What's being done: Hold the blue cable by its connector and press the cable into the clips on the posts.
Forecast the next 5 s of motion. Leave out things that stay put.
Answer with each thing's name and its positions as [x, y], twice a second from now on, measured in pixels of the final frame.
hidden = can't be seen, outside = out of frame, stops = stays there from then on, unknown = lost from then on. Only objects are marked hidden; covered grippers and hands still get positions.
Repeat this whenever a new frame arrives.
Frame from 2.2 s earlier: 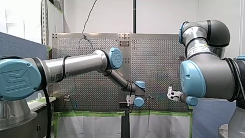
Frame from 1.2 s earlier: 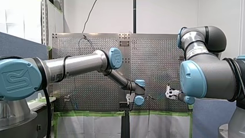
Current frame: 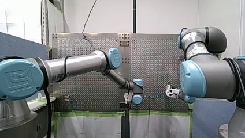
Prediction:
blue cable: [101, 74] [101, 74] [101, 75] [99, 76] [98, 77] [96, 78] [95, 79] stops
robot's left gripper: [139, 93] [139, 93] [138, 97] [142, 100] [143, 94] [143, 100] [142, 100] [145, 102] [146, 106] [139, 102] [138, 102]
robot's right gripper: [168, 89] [168, 89] [167, 90] [168, 90] [167, 92] [166, 97] [166, 101] [166, 100] [165, 100] [167, 94] [171, 93]

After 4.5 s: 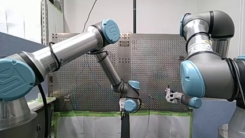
blue cable: [93, 78] [94, 78] [95, 78] [98, 78] [101, 79] [102, 79] [103, 80] stops
robot's left gripper: [139, 102] [138, 102] [141, 98] [143, 99] [150, 99] [152, 97] [150, 105] [155, 97] [153, 98] [151, 100] [150, 102]
robot's right gripper: [167, 94] [171, 93] [173, 92] [173, 93] [173, 98] [173, 100] stops

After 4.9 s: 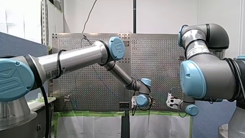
robot's left gripper: [150, 102] [152, 100] [152, 101] [151, 98] [154, 96] [154, 100] [155, 94] [150, 90] [146, 94] [146, 101] [142, 110]

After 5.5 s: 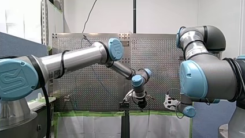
blue cable: [102, 82] [102, 82] [101, 82] [101, 83] [101, 82] [102, 82] [103, 81] [101, 82] [98, 83] [96, 82] [96, 82]
robot's left gripper: [144, 108] [143, 105] [144, 104] [143, 109] [142, 114] [140, 120] [140, 120] [142, 120] [142, 110] [143, 99] [146, 96]

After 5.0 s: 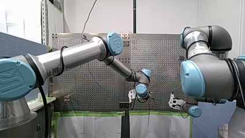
blue cable: [96, 82] [96, 82] [96, 82] [97, 82] [97, 82] [98, 82] [99, 82] [100, 81] [100, 79] [100, 77] [101, 76]
robot's left gripper: [146, 96] [146, 99] [145, 96] [144, 96] [146, 95] [147, 97] [147, 99] [145, 100] [144, 96] [142, 98] [141, 98]
robot's right gripper: [173, 100] [173, 100] [172, 98] [172, 97] [172, 97] [172, 98] [172, 97] [172, 96] stops

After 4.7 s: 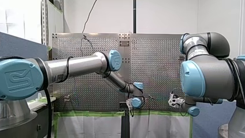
blue cable: [101, 77] [101, 75] [101, 75] [101, 77] [101, 78] [102, 79] [104, 81] stops
robot's left gripper: [142, 98] [140, 97] [139, 96] [142, 96] [144, 95] [144, 101] [149, 99] [150, 99] [151, 99] [151, 99] [154, 93]
robot's right gripper: [171, 97] [172, 94] [173, 90] [173, 90] [173, 91] [173, 92] stops

